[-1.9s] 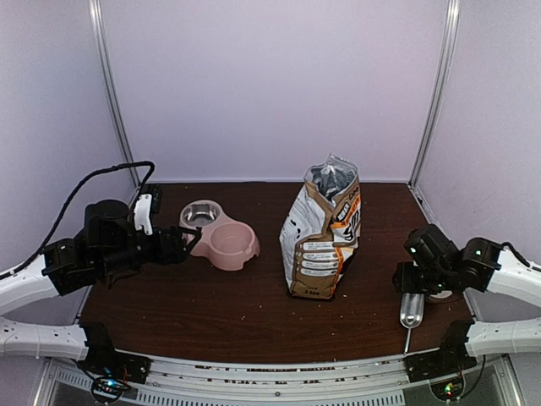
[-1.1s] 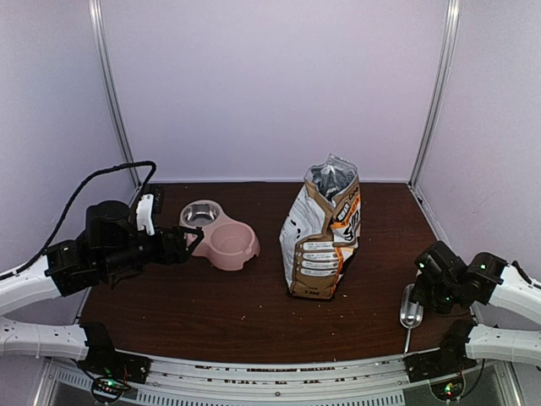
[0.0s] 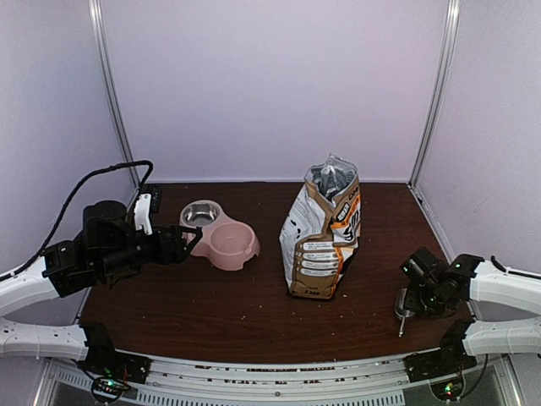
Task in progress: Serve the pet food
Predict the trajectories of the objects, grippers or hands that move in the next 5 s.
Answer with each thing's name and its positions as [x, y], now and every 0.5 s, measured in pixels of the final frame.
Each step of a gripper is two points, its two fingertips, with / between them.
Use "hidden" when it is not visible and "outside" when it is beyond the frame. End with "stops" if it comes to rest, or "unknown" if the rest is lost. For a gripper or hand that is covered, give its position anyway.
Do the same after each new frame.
metal scoop: [406, 306] [403, 281] [402, 221] [347, 187] [326, 179] [320, 177] [309, 178] [290, 184] [291, 235] [299, 266] [301, 273]
left gripper: [202, 234]/[200, 228] [205, 234]/[203, 228] [248, 224]/[247, 220] [291, 214]/[289, 210] [330, 218]/[327, 214] [336, 221]/[333, 219] [320, 225]/[318, 222] [295, 231]/[294, 229] [269, 283]/[270, 280] [267, 310]/[268, 306] [263, 311]/[263, 305]
right gripper: [409, 310]/[405, 304] [409, 284]/[407, 281] [405, 218]/[405, 214] [352, 182]/[352, 180] [333, 176]/[333, 173] [327, 175]/[328, 172] [328, 182]/[330, 177] [329, 193]/[334, 188] [330, 237]/[335, 232] [321, 255]/[324, 250] [323, 255]/[324, 251]

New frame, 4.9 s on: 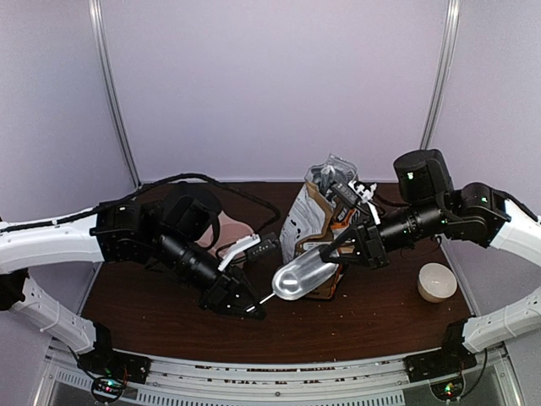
metal scoop: [300, 275] [308, 256] [307, 238] [296, 239] [298, 242] [298, 244] [298, 244] [297, 241] [296, 240] [291, 234] [283, 226]
left gripper: [264, 317]/[265, 314] [258, 266]/[246, 244] [268, 244]/[270, 237] [284, 249]/[278, 245] [283, 245]/[278, 242] [281, 246]/[277, 243] [280, 248]/[277, 246] [278, 245]/[276, 242] [277, 243]/[274, 241] [271, 238]/[268, 236] [263, 231]/[261, 229]
right gripper: [321, 256]/[323, 252] [334, 245]/[335, 242] [335, 234]/[336, 233] [322, 235]/[323, 233] [320, 237]/[322, 236] [321, 239]/[323, 237] [321, 239]/[323, 237] [321, 237]/[323, 235] [326, 232]/[329, 230] [348, 210]/[351, 207] [355, 189]/[359, 185]

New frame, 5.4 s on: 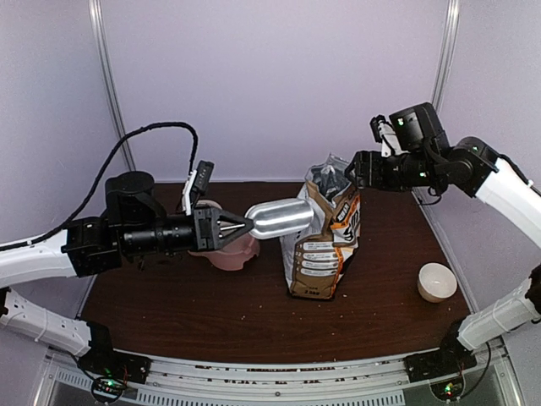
metal scoop: [275, 219] [255, 212] [261, 192] [282, 206] [298, 216] [297, 217] [296, 218] [295, 218] stops
pet food bag: [321, 230] [321, 230] [314, 241] [299, 271] [302, 273] [302, 275] [303, 277] [304, 279] [304, 280] stops
left gripper: [254, 225]/[253, 222] [234, 219]/[233, 217] [239, 197]/[237, 195] [264, 206]/[262, 203] [285, 213]/[284, 210] [282, 215]/[281, 211] [279, 217]/[278, 213] [275, 218]/[274, 215] [272, 220]/[270, 216] [268, 222]/[267, 218] [265, 223]/[263, 219]
right gripper: [345, 174]/[347, 169] [343, 188]/[342, 178] [322, 206]/[322, 203] [322, 228]/[322, 225] [335, 230]/[335, 227] [336, 231]/[338, 225] [336, 231]/[341, 224] [337, 232]/[343, 222] [337, 232]/[346, 220] [337, 233]/[348, 219] [337, 233]/[351, 217]

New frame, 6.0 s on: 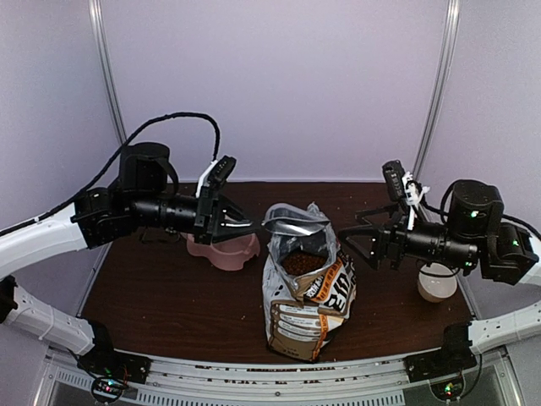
metal scoop: [289, 222] [287, 223] [287, 225] [286, 232] [290, 236] [297, 223] [293, 221] stops
left gripper: [258, 227]/[256, 222] [258, 227]/[256, 224] [256, 229]/[255, 225] [255, 226]/[252, 223] [256, 219]/[252, 218] [260, 219]/[259, 217] [267, 220]/[263, 217] [268, 220]/[264, 218] [267, 221]/[264, 219] [266, 224]/[264, 221] [264, 224]/[262, 222]
right gripper: [338, 234]/[356, 214] [321, 232]/[337, 208] [316, 229]/[325, 216] [311, 229]/[315, 224] [315, 230]/[317, 227] [321, 224]/[323, 222] [316, 222]/[317, 220] stops

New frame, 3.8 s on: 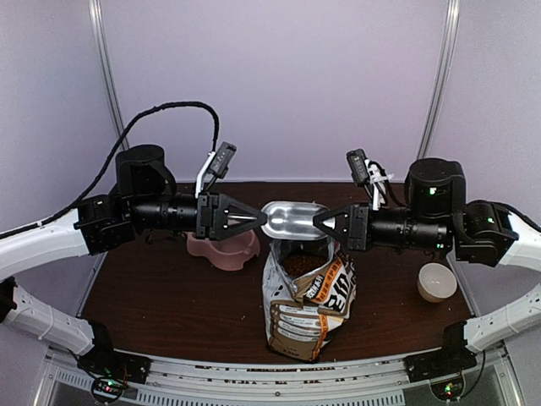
metal scoop: [291, 220] [291, 222] [290, 222] [288, 224] [287, 227] [292, 232] [296, 236] stops
left gripper: [267, 219]/[265, 217] [267, 223]/[264, 220] [265, 224]/[263, 222] [263, 226]/[261, 224] [263, 228]/[262, 226] [274, 231]/[272, 228] [279, 236]/[279, 232] [277, 237]/[276, 233] [275, 238]/[274, 234] [273, 238]/[272, 235] [271, 239]/[270, 235]
right gripper: [313, 221]/[314, 219] [313, 221]/[315, 220] [313, 222]/[315, 220] [312, 221]/[315, 219] [324, 220]/[329, 218] [335, 224]/[339, 221] [332, 229]/[338, 225] [333, 230]/[340, 224] [333, 230]/[343, 222] [334, 230]/[345, 221] [334, 231]/[348, 219]

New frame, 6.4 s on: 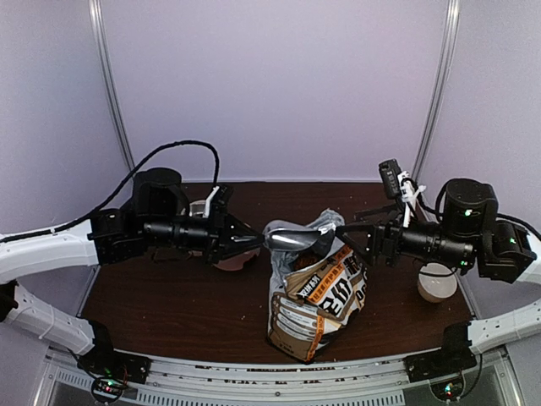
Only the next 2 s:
metal scoop: [289, 237] [290, 221] [287, 223] [290, 226] [300, 239]
left gripper: [265, 242]/[264, 238] [261, 226]/[260, 222] [258, 230]/[257, 226] [258, 227]/[256, 222] [265, 217]/[256, 217]
right gripper: [336, 232]/[355, 215] [319, 227]/[336, 210] [304, 228]/[316, 215] [311, 222]/[314, 219] [321, 234]/[323, 231]

